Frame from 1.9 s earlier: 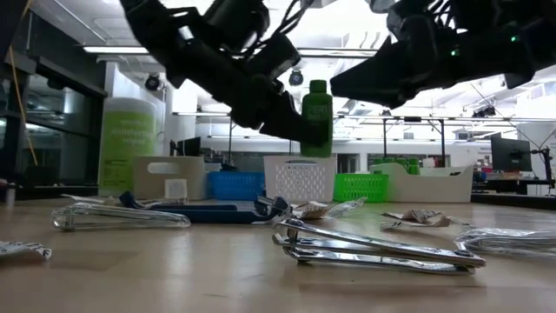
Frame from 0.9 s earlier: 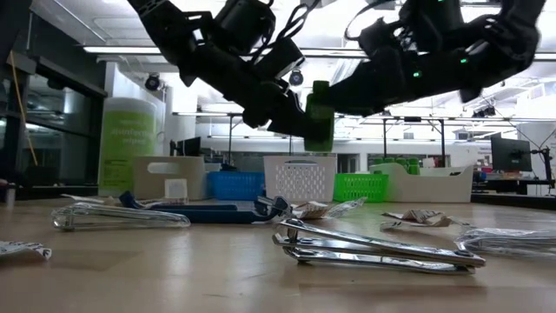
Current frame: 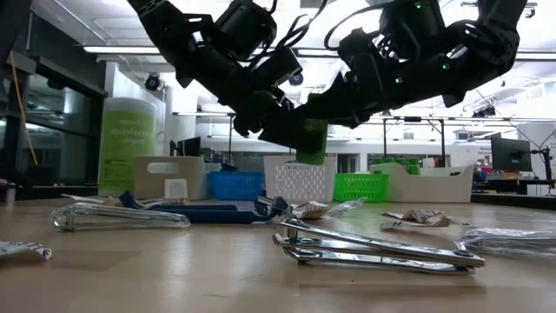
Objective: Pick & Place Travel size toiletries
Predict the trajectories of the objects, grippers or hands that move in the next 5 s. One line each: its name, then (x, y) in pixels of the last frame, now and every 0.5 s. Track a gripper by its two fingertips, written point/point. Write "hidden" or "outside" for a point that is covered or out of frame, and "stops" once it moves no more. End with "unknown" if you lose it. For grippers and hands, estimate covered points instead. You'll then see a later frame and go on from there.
green shampoo bottle: (313, 128) (351, 113) (424, 117) (439, 141) (434, 152) (429, 164) (425, 174) (426, 177) stops
robot's left gripper: (317, 147)/(316, 149) (284, 136)/(286, 143) (252, 140)/(254, 145) (258, 120)/(260, 124) (258, 124)/(258, 128) (258, 124)/(258, 128) (258, 124)/(258, 128) (258, 124)/(258, 128) (258, 124)/(258, 127) (256, 120)/(257, 122) (242, 107)/(245, 104)
robot's right gripper: (295, 116)/(295, 118) (335, 105)/(339, 106) (419, 113)/(426, 112) (431, 138)/(439, 137) (429, 156)/(437, 156) (420, 160)/(428, 159) (419, 160)/(428, 160) (418, 160)/(428, 159) (414, 142)/(424, 141) (388, 115)/(397, 116) (396, 109)/(398, 112)

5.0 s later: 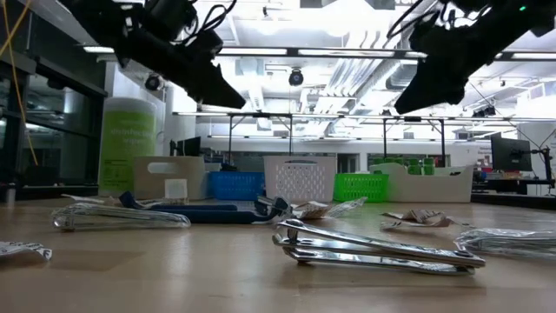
plastic-wrapped nail clipper: (517, 243) (517, 243) (517, 243) (517, 243) (517, 242) (518, 241) (519, 240) (525, 239) (524, 238) (515, 210) (415, 151)
robot's left gripper: (242, 107)/(245, 104) (238, 98)/(239, 92) (225, 74)/(224, 64) (205, 55)/(197, 43) (194, 59)/(184, 48) (192, 62)/(181, 52) (188, 66)/(177, 56) (189, 66)/(177, 55) (188, 66)/(177, 55) (188, 68)/(179, 54) (214, 107)/(213, 106)
robot's right gripper: (396, 109)/(398, 112) (438, 85)/(432, 94) outside/(541, 32) outside/(517, 18) outside outside outside outside outside outside (446, 107)/(445, 107)

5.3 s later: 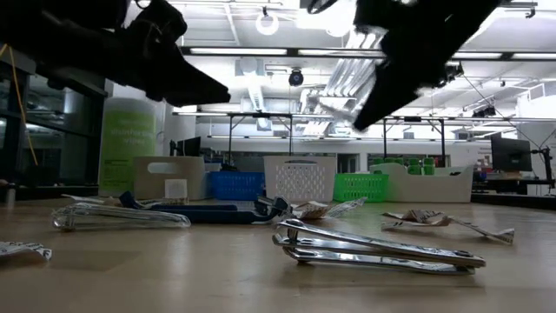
plastic-wrapped nail clipper: (341, 113) (276, 107) (261, 62) (257, 66) (253, 70) (249, 75) (245, 88) (241, 132) (239, 171) (238, 187) (238, 193)
robot's left gripper: (231, 96)/(229, 89) (238, 101)/(238, 96) (244, 80)/(242, 73) (254, 67)/(252, 61) (254, 61)/(253, 57) (254, 61)/(254, 58) (248, 79)/(250, 78) (242, 134)/(245, 133) (244, 162)/(249, 162) (237, 166)/(245, 166) (224, 145)/(234, 145)
robot's right gripper: (359, 127)/(360, 126) (289, 120)/(291, 120) (268, 81)/(268, 82) (253, 88)/(254, 89) (254, 88)/(254, 89) (254, 88)/(254, 90) (265, 94)/(272, 101) (289, 86)/(300, 92) (291, 90)/(302, 95) (293, 95)/(304, 101) (299, 102)/(310, 108)

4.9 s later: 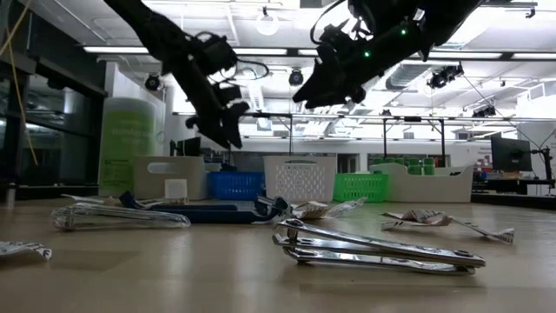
plastic-wrapped nail clipper: (119, 217) (119, 217) (119, 217) (119, 217) (118, 217) (116, 217) (119, 183) (128, 150) (224, 126) (241, 138) (240, 166)
robot's left gripper: (228, 148)/(239, 148) (214, 144)/(220, 143) (179, 133)/(178, 127) (136, 142)/(119, 132) (127, 184)/(113, 179) (114, 221)/(99, 226) (79, 242)/(69, 247) (138, 149)/(135, 148) (232, 119)/(234, 120) (231, 142)/(233, 143) (231, 168)/(233, 168)
robot's right gripper: (295, 100)/(306, 106) (314, 98)/(323, 106) (333, 96)/(336, 108) (349, 82)/(347, 96) (359, 80)/(355, 94) (359, 82)/(356, 96) (363, 81)/(359, 95) (365, 83)/(360, 96) (364, 84)/(360, 97) (362, 86)/(359, 97) (355, 85)/(357, 96)

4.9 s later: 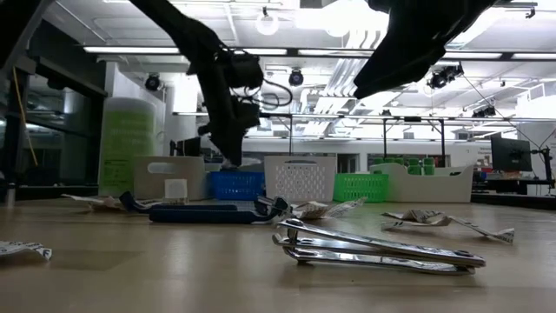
plastic-wrapped nail clipper: (241, 163) (238, 181) (235, 191) stops
chrome nail clipper: (375, 250) (375, 250) (375, 250) (375, 250) (375, 250) (375, 250) (375, 250) (374, 250) (372, 250) (285, 125) (260, 110)
robot's left gripper: (233, 165)/(235, 165) (228, 169)/(236, 171) (223, 150)/(229, 149) (222, 105)/(226, 103) (168, 102)/(168, 97) (142, 77)/(138, 67) (137, 72)/(132, 61) (134, 75)/(129, 65) (130, 97)/(125, 93) (139, 118)/(139, 122) (188, 116)/(188, 118)
robot's right gripper: (357, 85)/(357, 96) (355, 84)/(357, 96) (352, 87)/(355, 94) (360, 79)/(355, 97) (384, 66)/(352, 98) (388, 185)/(361, 193) (432, 288)/(392, 257) (405, 285)/(392, 270) (390, 256)/(386, 252) (302, 128)/(303, 129) (272, 110)/(274, 110)

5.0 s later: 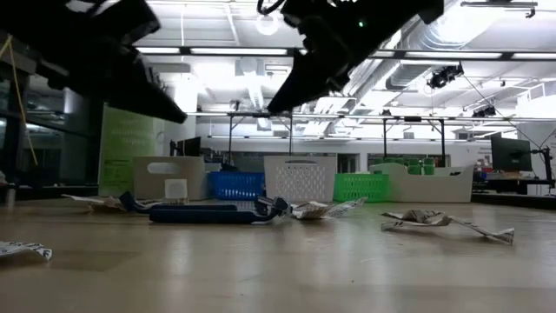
chrome nail clipper: (260, 110) (287, 53) (290, 22) (263, 24) (258, 26) (258, 26) (255, 19) (255, 22) (254, 49) (235, 111) (238, 159)
robot's left gripper: (188, 116)/(188, 118) (246, 72)/(246, 68) (259, 39)/(258, 33) (259, 35)/(257, 30) (259, 29)/(257, 23) (258, 23)/(257, 16) (258, 14)/(256, 4) (257, 13)/(257, 9) (258, 40)/(258, 38) (239, 107)/(241, 106) (244, 152)/(247, 151)
robot's right gripper: (272, 110)/(274, 110) (295, 55)/(295, 56) (303, 25)/(303, 27) (268, 33)/(268, 34) (264, 38)/(264, 39) (263, 37)/(264, 39) (256, 28)/(257, 30) (256, 31)/(256, 33) (254, 42)/(259, 55) (281, 56)/(292, 67) (285, 64)/(297, 73)

